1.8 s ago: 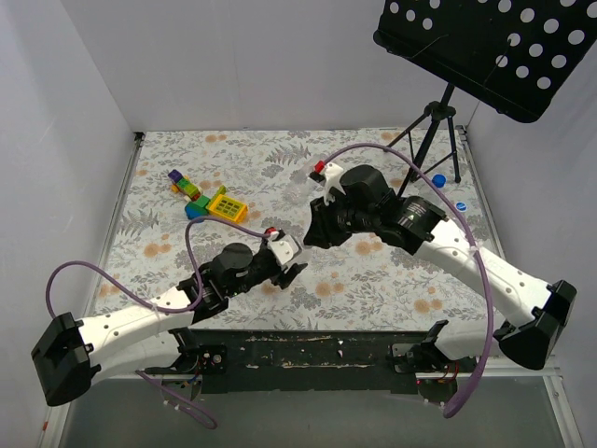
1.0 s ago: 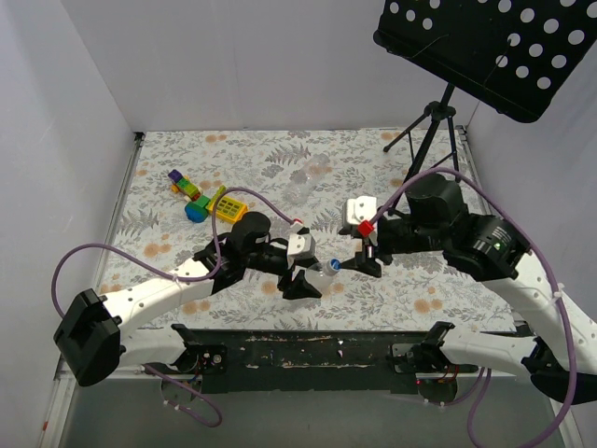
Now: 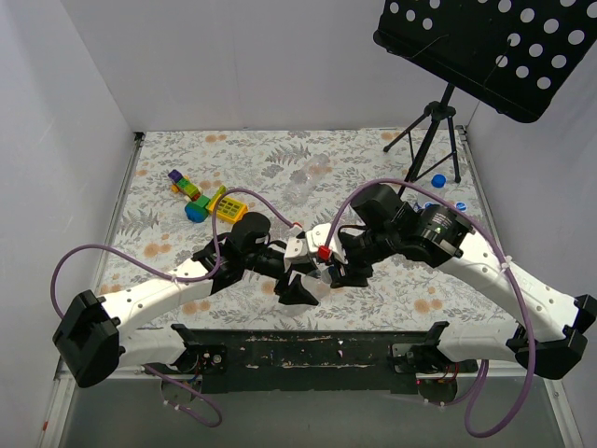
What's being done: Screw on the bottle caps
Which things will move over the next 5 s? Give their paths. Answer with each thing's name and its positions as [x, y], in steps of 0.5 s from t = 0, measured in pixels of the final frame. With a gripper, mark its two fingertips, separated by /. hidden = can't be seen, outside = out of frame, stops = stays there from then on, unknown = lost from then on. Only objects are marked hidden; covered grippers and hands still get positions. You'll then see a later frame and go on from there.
small clear plastic bottle: [308, 291] [306, 280] [306, 275] [307, 283] [308, 293] [308, 295] [301, 268] [302, 259] [304, 272] [307, 294] [306, 294]
blue and white bottle cap: [330, 273] hidden [330, 261] [330, 267] [329, 275] [328, 276] hidden [315, 240] [316, 254] [317, 273] [317, 273]
robot's left gripper: [322, 280]/[319, 302] [320, 273]/[320, 296] [315, 253]/[323, 277] [324, 265]/[323, 288] [324, 283]/[318, 306] [323, 284]/[317, 306] [304, 255]/[313, 276] [300, 233]/[312, 255] [320, 274]/[315, 297] [320, 281]/[313, 304] [320, 281]/[313, 304]
robot's right gripper: [330, 285]/[326, 265] [325, 272]/[327, 263] [317, 260]/[332, 247] [339, 270]/[343, 242] [334, 288]/[329, 263] [328, 285]/[325, 273] [310, 258]/[316, 252] [313, 247]/[324, 235] [330, 273]/[330, 245] [322, 286]/[315, 262] [317, 283]/[312, 269]

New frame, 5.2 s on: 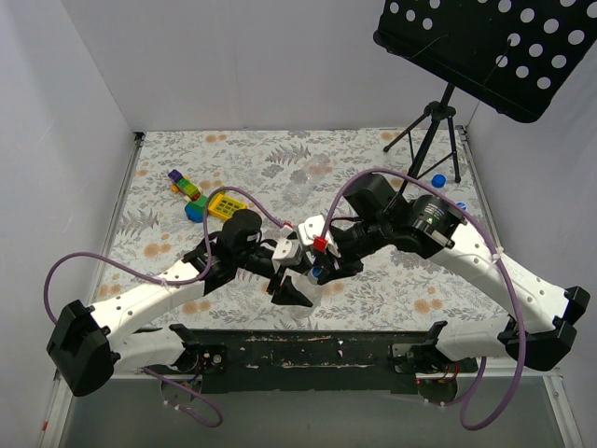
small clear plastic bottle: [306, 294] [299, 260] [298, 250] [305, 286] [302, 283] [300, 277] [300, 258] [302, 256] [307, 288] [306, 291] [308, 268]
blue and white bottle cap: [317, 273] hidden [314, 233] [324, 272] [321, 269] [319, 262] [319, 240] [322, 240] [328, 272] [327, 274] hidden
robot's left gripper: [319, 280]/[313, 303] [303, 243]/[313, 265] [301, 235]/[312, 257] [321, 275]/[318, 299] [321, 282]/[316, 306] [311, 257]/[316, 281] [290, 236]/[305, 255] [316, 252]/[321, 275] [322, 279]/[318, 302] [322, 281]/[317, 304] [317, 256]/[321, 279]
robot's right gripper: [316, 277]/[314, 271] [312, 247]/[316, 241] [321, 252]/[334, 231] [328, 280]/[325, 252] [324, 285]/[319, 268] [319, 256]/[320, 254] [318, 254]/[325, 251] [334, 264]/[341, 238] [328, 282]/[324, 257] [324, 280]/[321, 269] [318, 257]/[320, 249]

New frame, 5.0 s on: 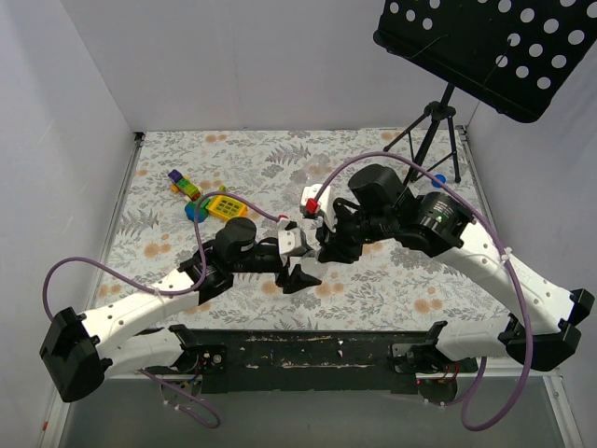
small clear plastic bottle: [308, 266] [322, 247] [362, 224] [381, 213] stops
robot's left gripper: [317, 255]/[321, 278] [298, 219]/[318, 251] [272, 201]/[301, 223] [263, 196]/[295, 216] [263, 196]/[294, 215] [263, 196]/[295, 216] [262, 195]/[294, 214] [273, 192]/[305, 203] [288, 172]/[317, 181] [292, 174]/[315, 183] [298, 175]/[317, 184]
robot's right gripper: [318, 256]/[320, 248] [334, 232]/[338, 225] [368, 206]/[373, 200] [383, 196]/[388, 192] [381, 193]/[388, 188] [377, 199]/[395, 187] [379, 190]/[403, 175] [388, 191]/[419, 171] [383, 224]/[411, 203] stops

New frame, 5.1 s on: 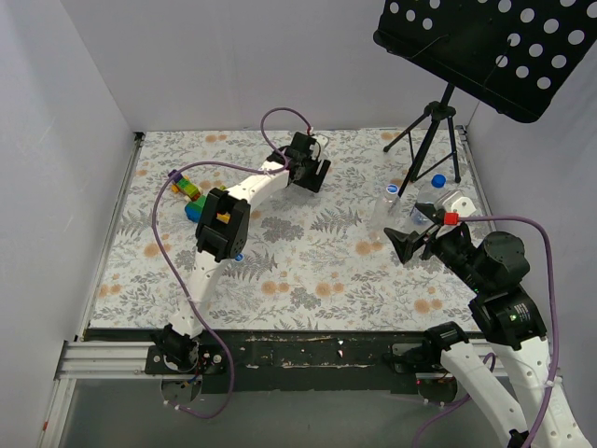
wide clear plastic bottle: [306, 179] [301, 170] [268, 133] [212, 184] [200, 196] [188, 209] [194, 220] [226, 230] [244, 238] [252, 242] [256, 246]
blue and white bottle cap: [238, 258] [238, 258] [238, 258] [238, 258] hidden hidden hidden hidden hidden [319, 276] [319, 276]
robot's left gripper: [298, 179]/[316, 187] [293, 182]/[308, 190] [262, 135]/[282, 143] [207, 199]/[228, 209] [187, 216]/[209, 224] [181, 216]/[204, 222] [190, 216]/[212, 225] [231, 226]/[247, 243] [247, 234]/[260, 254] [255, 238]/[266, 258] [262, 243]/[271, 264]
robot's right gripper: [386, 225]/[415, 204] [382, 228]/[410, 206] [359, 239]/[375, 219] [294, 275]/[304, 252] [257, 276]/[265, 254] [237, 265]/[245, 245] [255, 260]/[257, 254] [315, 276]/[319, 270] [310, 274]/[326, 256] [287, 251]/[298, 222] [264, 260]/[268, 230]

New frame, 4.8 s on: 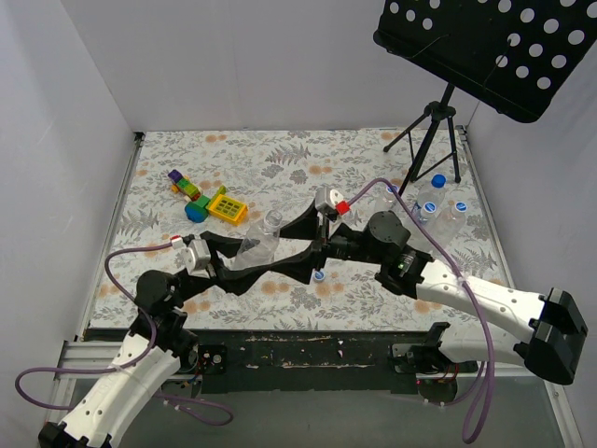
wide clear plastic bottle: [257, 245] [255, 248] [255, 251] [259, 252] [255, 246] [232, 222] [222, 212] [221, 212] [225, 214] [253, 237] [272, 262]
blue and white bottle cap: [319, 276] [319, 276] [319, 276] [319, 276] [319, 276] hidden hidden hidden hidden hidden [312, 241]
robot's left gripper: [260, 242]/[269, 262] [264, 244]/[272, 265] [266, 240]/[277, 272] [270, 249]/[277, 269] [264, 243]/[273, 260] [229, 223]/[246, 229] [220, 222]/[238, 226] [220, 222]/[238, 226] [222, 223]/[239, 227] [260, 241]/[272, 254] [282, 268]/[286, 287]
robot's right gripper: [268, 262]/[274, 232] [261, 251]/[264, 231] [260, 258]/[261, 237] [262, 263]/[263, 241] [272, 258]/[279, 233] [309, 262]/[327, 245] [316, 278]/[328, 265] [317, 279]/[325, 270] [317, 278]/[322, 271] [314, 256]/[319, 248] [312, 245]/[316, 235]

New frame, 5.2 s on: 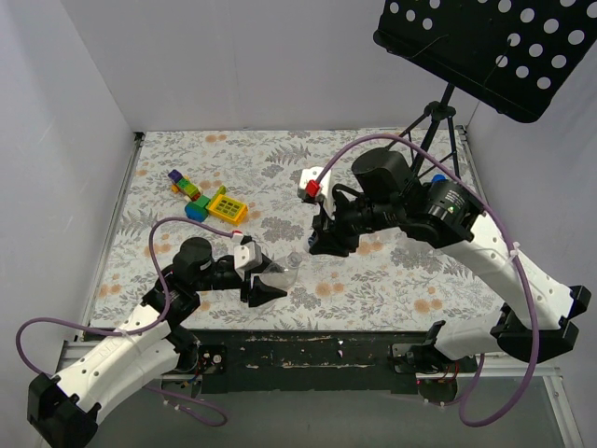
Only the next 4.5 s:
wide clear plastic bottle: [278, 273] [279, 273] [279, 274] [279, 275] [282, 283] [282, 273] [283, 263] [285, 257] [290, 258] [295, 259]
blue and white bottle cap: [312, 241] [303, 249] [302, 254] [302, 256] [303, 261] [301, 252] [300, 242] [300, 236] [304, 235] [308, 235]
robot's left gripper: [284, 272]/[287, 292] [285, 273]/[287, 293] [285, 275]/[287, 294] [284, 278]/[286, 298] [287, 285]/[287, 304] [291, 288]/[289, 306] [293, 268]/[294, 287] [287, 247]/[296, 263] [278, 229]/[292, 242] [300, 247]/[307, 263]
robot's right gripper: [310, 248]/[312, 238] [301, 256]/[302, 246] [300, 262]/[300, 252] [302, 263]/[302, 253] [302, 269]/[301, 258] [304, 272]/[301, 261] [299, 254]/[299, 243] [297, 233]/[302, 225] [291, 235]/[307, 221] [321, 247]/[330, 215]

